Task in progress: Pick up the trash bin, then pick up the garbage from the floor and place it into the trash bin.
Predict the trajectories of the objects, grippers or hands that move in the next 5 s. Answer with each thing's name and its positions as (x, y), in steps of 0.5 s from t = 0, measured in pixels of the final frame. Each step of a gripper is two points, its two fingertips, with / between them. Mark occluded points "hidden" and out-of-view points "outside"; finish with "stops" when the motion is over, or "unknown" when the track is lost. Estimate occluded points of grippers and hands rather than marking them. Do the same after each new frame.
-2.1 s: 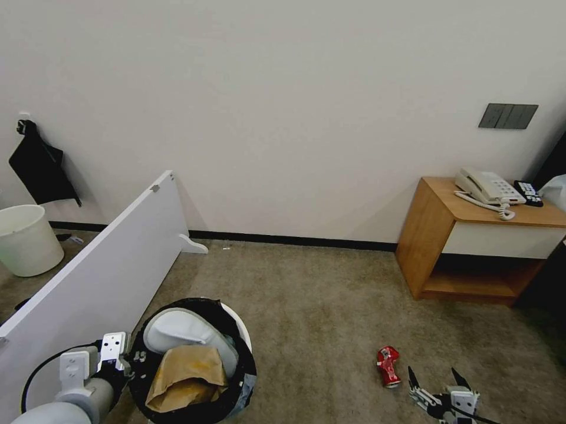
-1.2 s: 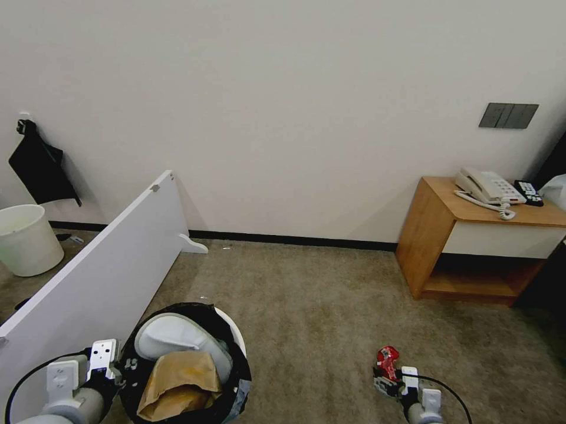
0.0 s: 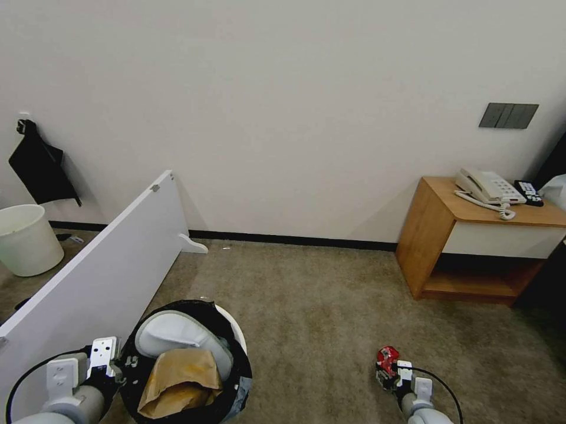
white trash bin with black liner: (186, 364) (187, 363) (187, 362) (187, 361) (191, 361) (203, 360) (221, 352) (222, 350) (224, 352) (223, 356) (224, 359)
crushed red soda can: (388, 367) (386, 365) (396, 356) (406, 348) (404, 288) (377, 238) (320, 224) (264, 251) (233, 280) (224, 299) (223, 312)
robot's left gripper: (137, 352)/(137, 352) (137, 351)/(137, 351) (137, 351)/(137, 351) (138, 350)/(138, 350) (141, 350)/(141, 350) (158, 342)/(158, 342) (181, 331)/(181, 331) (182, 329)/(182, 329) (182, 330)/(183, 330) (181, 335)/(181, 335) (182, 338)/(182, 338)
robot's right gripper: (397, 370)/(377, 367) (393, 372)/(389, 371) (395, 374)/(395, 374) (409, 361)/(409, 361) (414, 303)/(414, 303) (381, 240)/(381, 240) (328, 231)/(328, 231) (272, 259)/(272, 259) (242, 287)/(242, 287) (234, 305)/(234, 305) (233, 318)/(233, 318)

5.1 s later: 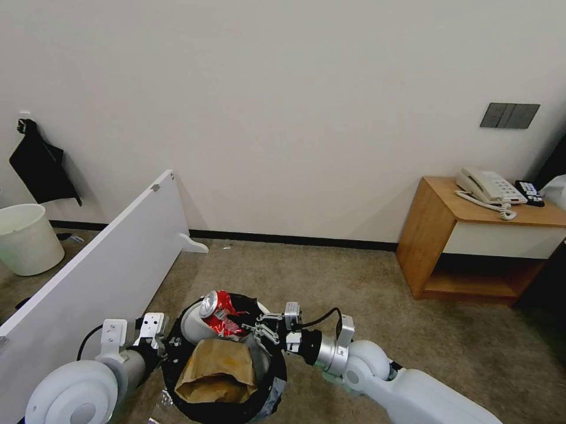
crushed red soda can: (223, 314) (218, 320) (224, 322) (236, 321) (250, 334) (258, 342) stops
robot's right gripper: (232, 319)/(232, 319) (226, 324)/(226, 325) (230, 316)/(220, 335) (252, 272)/(234, 306) (362, 234)/(329, 241) (431, 254)/(388, 252) (456, 256)/(408, 256) (458, 260)/(411, 259) (455, 264)/(408, 262) stops

